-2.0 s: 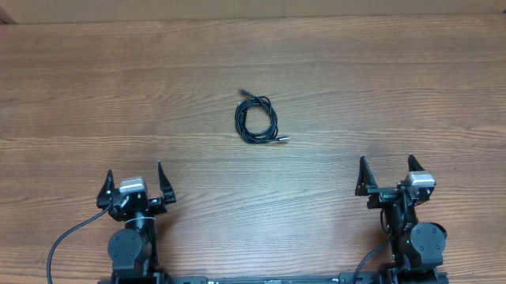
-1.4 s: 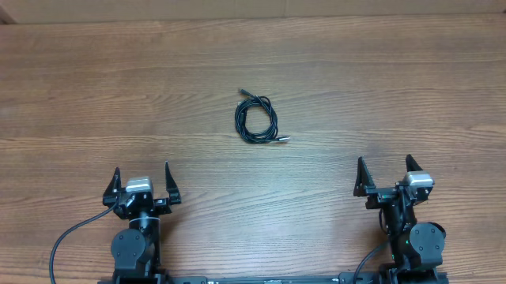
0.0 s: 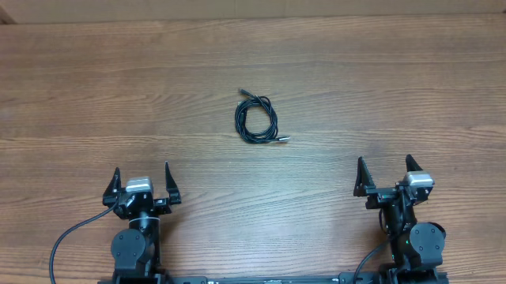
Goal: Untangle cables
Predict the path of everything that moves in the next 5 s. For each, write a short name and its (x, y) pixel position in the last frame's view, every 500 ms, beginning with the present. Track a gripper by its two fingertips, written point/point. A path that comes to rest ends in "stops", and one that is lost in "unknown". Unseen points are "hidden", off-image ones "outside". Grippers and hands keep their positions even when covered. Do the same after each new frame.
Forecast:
robot's left gripper: (121, 169)/(165, 164) (121, 169)/(165, 164) (121, 169)/(165, 164) (121, 169)/(165, 164) (119, 168)/(164, 163) (116, 158)/(164, 154) (141, 152)/(191, 171) (125, 145)/(177, 153) (187, 137)/(223, 175) (190, 153)/(225, 183) (172, 140)/(207, 139)
robot's right gripper: (362, 159)/(405, 157) (362, 159)/(405, 157) (362, 159)/(405, 157) (362, 159)/(405, 157) (362, 159)/(405, 157) (358, 158)/(401, 150) (381, 160)/(437, 147) (398, 152)/(457, 144) (373, 183)/(421, 163) (363, 193)/(407, 167) (371, 181)/(418, 160)

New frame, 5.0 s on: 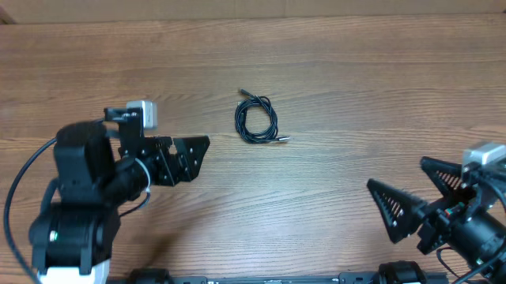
tangled black cables: (258, 120) (258, 120) (258, 120) (258, 120) (258, 120) (258, 120) (258, 120) (252, 123) (256, 122) (262, 100) (255, 101)
robot's left gripper: (172, 140)/(207, 139) (189, 131)/(221, 124) (215, 123)/(248, 126) (208, 125)/(243, 129) (211, 130)/(241, 130) (217, 130)/(244, 139) (216, 130)/(244, 141) (216, 130)/(244, 142) (216, 130)/(244, 141) (211, 132)/(241, 142) (196, 135)/(230, 141)
robot's right gripper: (371, 181)/(418, 160) (377, 141)/(424, 141) (349, 118)/(391, 121) (309, 104)/(342, 104) (272, 111)/(297, 105) (273, 99)/(296, 97) (273, 106)/(295, 106) (270, 121)/(272, 121) (275, 122)/(276, 122) (280, 93)/(280, 93) (272, 83)/(272, 83)

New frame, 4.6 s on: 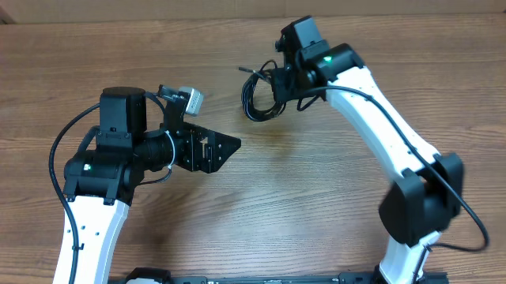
tangled black cables: (263, 95) (253, 103) (252, 111) (264, 117) (271, 125) (269, 137) (261, 133) (257, 126) (259, 124) (259, 122) (240, 155)
robot's left gripper: (208, 134)/(238, 142) (193, 135)/(228, 141) (193, 132)/(228, 137) (204, 124)/(236, 135) (210, 117)/(240, 131) (210, 115)/(240, 131) (216, 117)/(238, 130) (230, 124)/(231, 124) (230, 127)/(230, 127) stops
robot's right gripper: (281, 88)/(281, 88) (269, 85)/(269, 85) (275, 114)/(275, 113) (284, 110)/(284, 110) (277, 110)/(277, 110) (263, 119)/(263, 119) (255, 112)/(256, 112) (249, 110)/(249, 110) (263, 102)/(263, 102) (290, 90)/(290, 90) (301, 98)/(323, 94)

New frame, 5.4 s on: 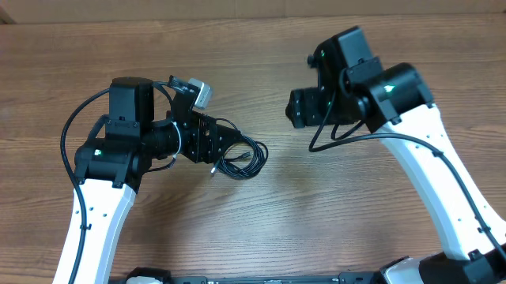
robot's left gripper: (216, 123)/(238, 133) (202, 123)/(229, 125) (174, 128)/(198, 111) (166, 134)/(190, 114) (165, 135)/(190, 114) (164, 136)/(191, 115) (163, 137)/(191, 116) (163, 139)/(192, 118) (163, 141)/(192, 119) (162, 141)/(194, 123) (165, 138)/(199, 126)
robot's right gripper: (291, 115)/(324, 112) (275, 140)/(298, 125) (251, 158)/(264, 132) (238, 170)/(246, 145) (241, 181)/(249, 159) (244, 175)/(244, 175) (244, 150)/(244, 150) (253, 88)/(253, 88) (260, 113)/(278, 97) (259, 143)/(269, 129) (280, 150)/(286, 136)

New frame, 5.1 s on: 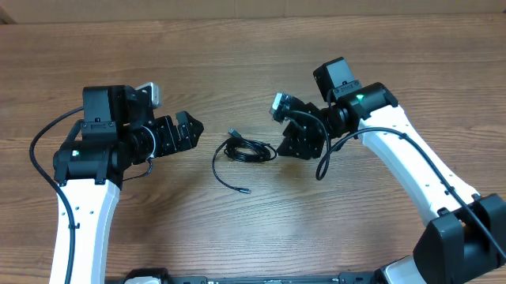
tangled black cables: (244, 154) (244, 154) (244, 154) (243, 152) (247, 146) (253, 137) (258, 131) (259, 136) (259, 142) (256, 140) (255, 138)
robot's left gripper: (168, 137)/(202, 126) (171, 136)/(205, 127) (173, 136)/(207, 127) (173, 134)/(207, 125) (172, 133)/(206, 124) (175, 129)/(209, 125) (213, 129)/(244, 144) (216, 128)/(246, 142) (213, 118)/(243, 133) (227, 125)/(227, 125) (224, 128)/(225, 129)
robot's right gripper: (279, 152)/(284, 138) (274, 160)/(277, 145) (268, 153)/(271, 139) (266, 147)/(266, 147) (264, 134)/(264, 134) (260, 117)/(260, 117) (258, 109)/(258, 109) (257, 118)/(257, 118) (257, 129)/(257, 129) (256, 132)/(256, 132) (272, 113)/(272, 113)

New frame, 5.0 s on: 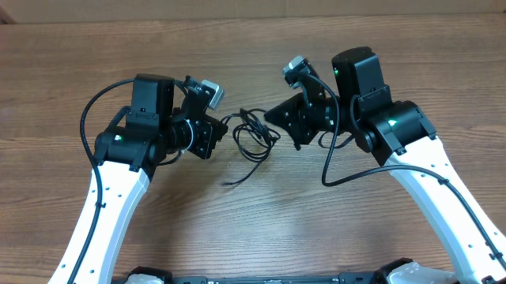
tangled black cables: (254, 138) (275, 132) (282, 119) (290, 121) (270, 138) (222, 163) (218, 165) stops
robot's left gripper: (225, 128)/(225, 128) (220, 133)/(220, 133) (171, 130)/(172, 130) (139, 128)/(139, 128) (121, 130)/(122, 130) (106, 132)/(106, 132) (133, 125)/(137, 123) (158, 131)/(168, 129) (150, 130)/(172, 123) (158, 132)/(179, 123) (157, 132)/(179, 122)
robot's right gripper: (269, 115)/(269, 115) (332, 79)/(332, 79) (410, 73)/(410, 73) (479, 86)/(479, 86) outside (503, 77)/outside (385, 86)/(409, 87) (293, 128)/(316, 112) (260, 157)/(281, 140) (235, 168)/(253, 142) (229, 186)/(239, 167)

